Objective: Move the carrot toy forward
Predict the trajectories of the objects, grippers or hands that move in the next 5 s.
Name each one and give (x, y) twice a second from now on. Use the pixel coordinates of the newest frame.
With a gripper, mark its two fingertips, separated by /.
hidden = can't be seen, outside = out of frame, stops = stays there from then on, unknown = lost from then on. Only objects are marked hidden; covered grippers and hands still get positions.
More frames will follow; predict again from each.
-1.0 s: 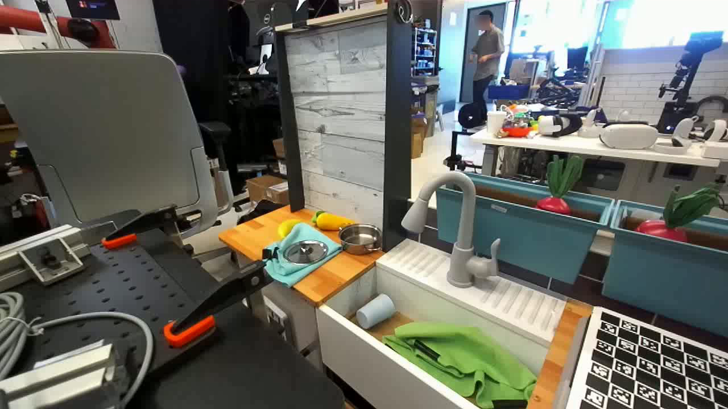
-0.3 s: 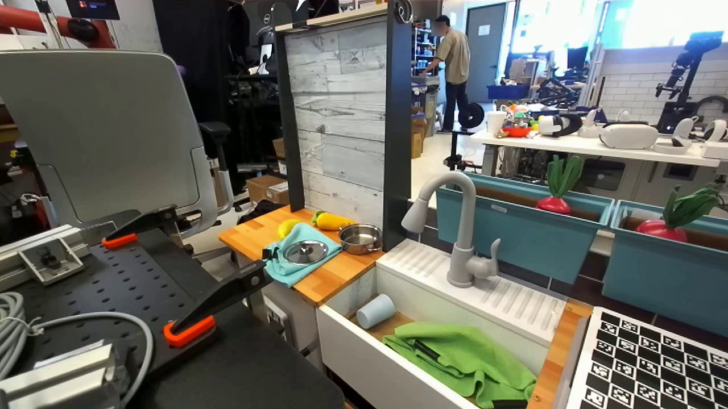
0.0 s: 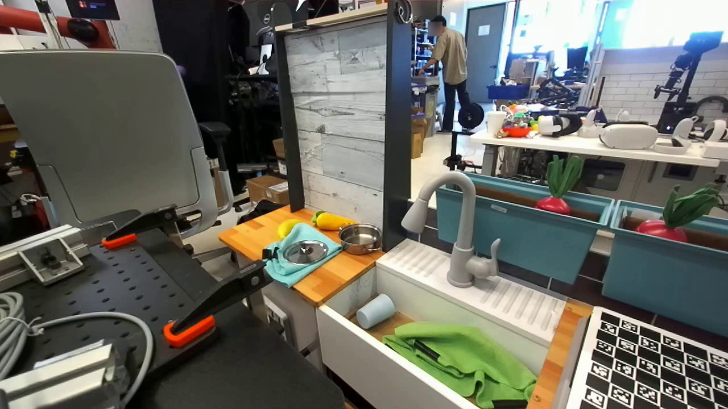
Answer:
orange carrot toy: (332, 222) (332, 222) (332, 222) (332, 222) (332, 222) (332, 222) (332, 222) (332, 222) (332, 223) (323, 216) (302, 200)
gripper: outside outside (289, 60)/(273, 64) (297, 141)/(289, 127) (309, 182)/(304, 167) (319, 211)/(314, 197) (330, 222)/(325, 210) (335, 222)/(327, 214) (337, 228)/(332, 224) (334, 225)/(333, 224) (327, 193)/(326, 192)

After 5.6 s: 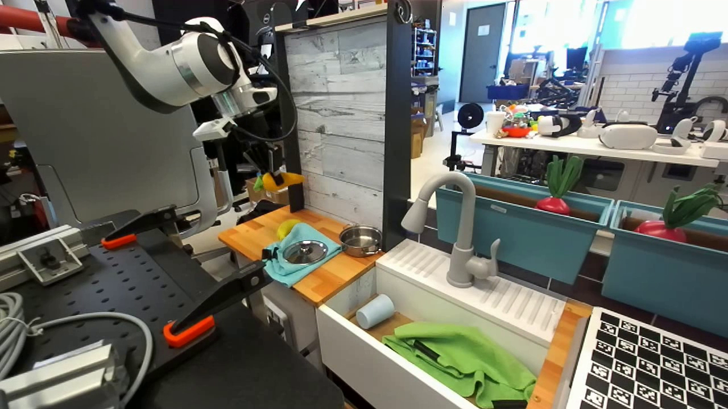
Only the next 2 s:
orange carrot toy: (278, 181) (268, 196) (260, 212) (262, 224) (266, 229)
gripper: (282, 182)/(279, 182) (262, 196)/(259, 197) (264, 212)/(261, 213) (269, 223)/(266, 224) (281, 216)/(264, 222)

